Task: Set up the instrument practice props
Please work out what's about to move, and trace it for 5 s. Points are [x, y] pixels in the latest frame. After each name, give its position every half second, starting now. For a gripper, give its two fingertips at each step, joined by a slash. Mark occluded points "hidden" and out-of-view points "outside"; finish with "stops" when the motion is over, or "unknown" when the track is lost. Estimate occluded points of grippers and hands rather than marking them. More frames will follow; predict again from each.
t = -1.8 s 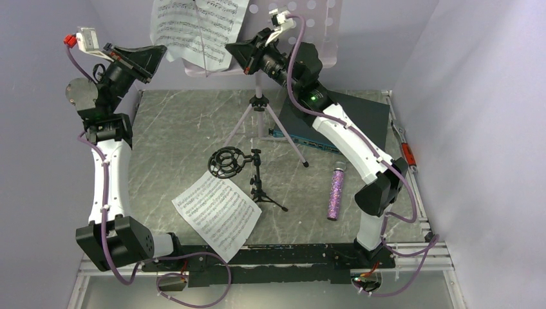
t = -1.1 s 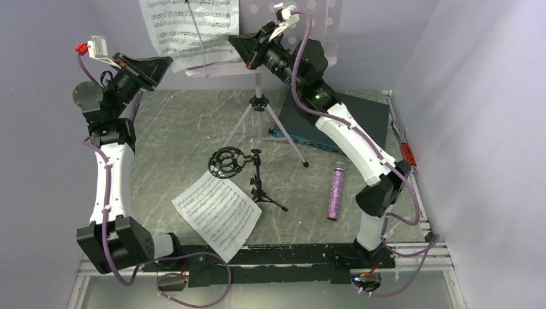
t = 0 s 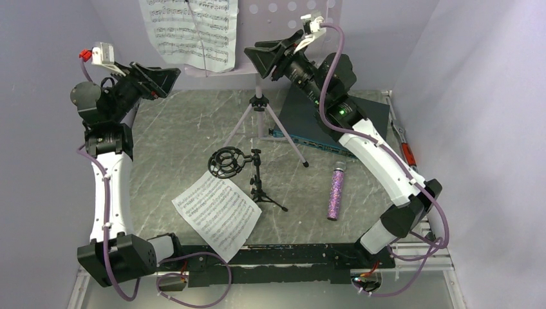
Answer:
robot's left gripper: [160, 68]/[177, 69] [153, 66]/[174, 68] [153, 67]/[174, 69] [153, 69]/[174, 71] [150, 66]/[172, 68] [149, 44]/[168, 47] [149, 43]/[170, 48] [148, 43]/[169, 48] [156, 65]/[175, 66] [167, 151]/[180, 133] [173, 206]/[181, 183]
robot's right gripper: [246, 48]/[256, 43] [228, 50]/[235, 46] [229, 51]/[229, 51] [239, 46]/[239, 46] [245, 44]/[245, 44] [245, 41]/[245, 41] [241, 44]/[241, 44] [241, 49]/[247, 45] [245, 62]/[253, 56] [267, 88]/[277, 82] [268, 109]/[277, 104]

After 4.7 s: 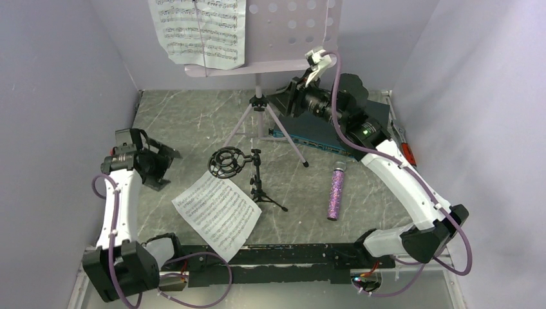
sheet music page: [217, 213] [217, 212] [217, 212] [218, 211] [218, 210] [193, 199] [159, 141] [155, 97] [176, 70] [203, 82] [210, 90]
robot's left gripper: [169, 181]/[180, 158] [174, 214]/[180, 191] [178, 207]/[183, 188] [182, 188]/[186, 179] [186, 187]/[189, 182] [178, 169]/[178, 169] [128, 117]/[128, 117] [108, 53]/[108, 53] [116, 52]/[116, 52] [146, 51]/[146, 51] [164, 55]/[168, 56]
robot's right gripper: [267, 95]/[277, 90] [272, 113]/[281, 108] [276, 112]/[286, 107] [273, 113]/[283, 109] [271, 113]/[280, 109] [270, 107]/[279, 102] [259, 98]/[275, 88] [247, 100]/[257, 82] [244, 97]/[250, 75] [244, 90]/[246, 63] [242, 82]/[242, 81]

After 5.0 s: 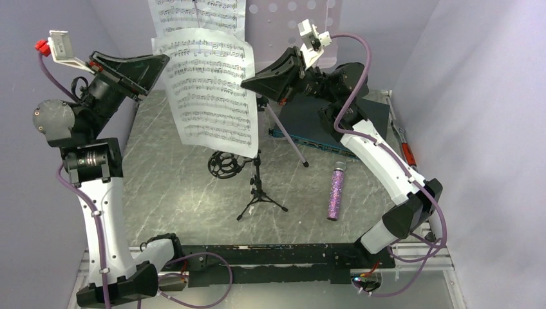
sheet music page: [210, 90] [214, 85] [216, 79] [209, 51] [223, 37] [236, 32] [244, 29] [251, 25] [267, 23] [285, 21] [294, 22]
page holder wire: [326, 24] [326, 24] [326, 24] [326, 24] [326, 24] [326, 24] [325, 26] [324, 29] [322, 33] stops
robot's left gripper: [164, 54]/[166, 55] [180, 75]/[186, 81] [207, 87]/[207, 87] [200, 57]/[200, 57] [210, 37]/[210, 37] [224, 33]/[224, 33] [233, 31]/[233, 31] [239, 20]/[239, 20] [256, 20]/[256, 20] [277, 21]/[277, 21] [286, 22]/[286, 22]
robot's right gripper: [242, 81]/[242, 81] [253, 79]/[253, 79] [250, 73]/[250, 72] [285, 42]/[304, 36] [318, 28]/[342, 26] [318, 21]/[335, 20] [324, 21]/[326, 20] [324, 25]/[324, 25] [321, 29]/[322, 29] stops

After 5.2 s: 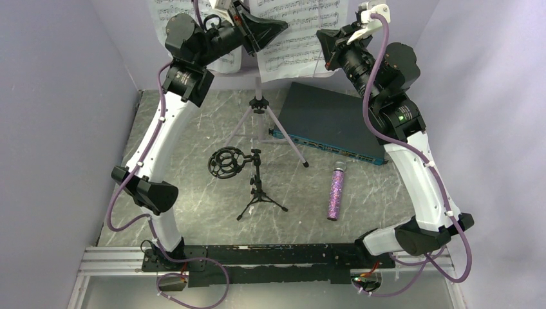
robot's left gripper: [285, 20]/[287, 23] [281, 18]/[288, 29] [284, 18]/[285, 20] [284, 14]/[290, 23] [274, 24]/[288, 43] [255, 24]/[271, 47] [183, 34]/[218, 45] [121, 42]/[162, 43] [110, 45]/[145, 44] [130, 35]/[152, 39] [161, 40]/[176, 45]
robot's right gripper: [319, 31]/[319, 31] [319, 31]/[319, 31] [318, 31]/[319, 31] [311, 33]/[321, 30] [309, 39]/[329, 32] [310, 43]/[331, 35] [307, 44]/[328, 37] stops

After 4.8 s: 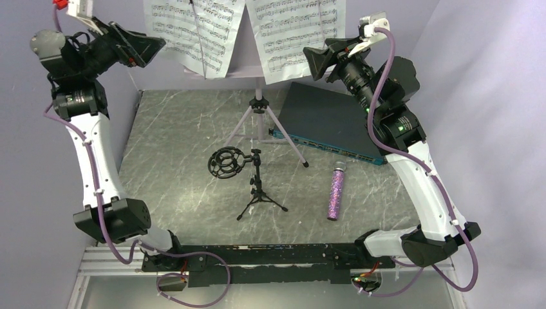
purple glitter microphone: [336, 191] [336, 191] [336, 191] [336, 191] [335, 190] [335, 189] [334, 188] [334, 178] [331, 157] [326, 146] [311, 142]
robot's left gripper: [147, 35]/[164, 40] [171, 52]/[186, 56] [171, 64]/[192, 67] [159, 84]/[183, 83] [152, 119]/[176, 112] [162, 144]/[184, 135] [171, 149]/[192, 140] [173, 149]/[193, 139] [171, 142]/[192, 133] [174, 136]/[193, 128] [175, 138]/[194, 130]
robot's right gripper: [305, 48]/[326, 39] [305, 48]/[325, 40] [301, 52]/[327, 42] [319, 75]/[350, 68] [325, 132]/[353, 128] [333, 163]/[357, 167] [335, 177]/[341, 178] [335, 169]/[342, 171] [331, 144]/[338, 144] [327, 140]/[334, 137] [312, 135]/[318, 130]

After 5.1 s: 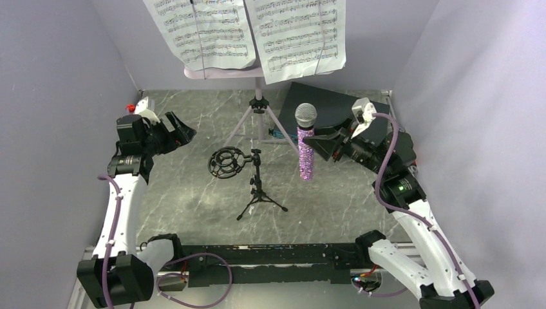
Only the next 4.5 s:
purple glitter microphone: [305, 141] [279, 130] [252, 118] [225, 119] [210, 124] [209, 124] [211, 125] [213, 126] [213, 129] [211, 137]
robot's left gripper: [175, 140]/[194, 131] [174, 146]/[194, 137] [173, 150]/[193, 140] [172, 153]/[192, 143] stops
robot's right gripper: [305, 136]/[311, 129] [281, 123]/[285, 115] [263, 106]/[265, 95] [217, 122]/[217, 111] [209, 122]/[209, 111] [206, 121]/[206, 111] [208, 121]/[208, 111] [213, 123]/[214, 112] [212, 126]/[212, 116] [209, 132]/[210, 123]

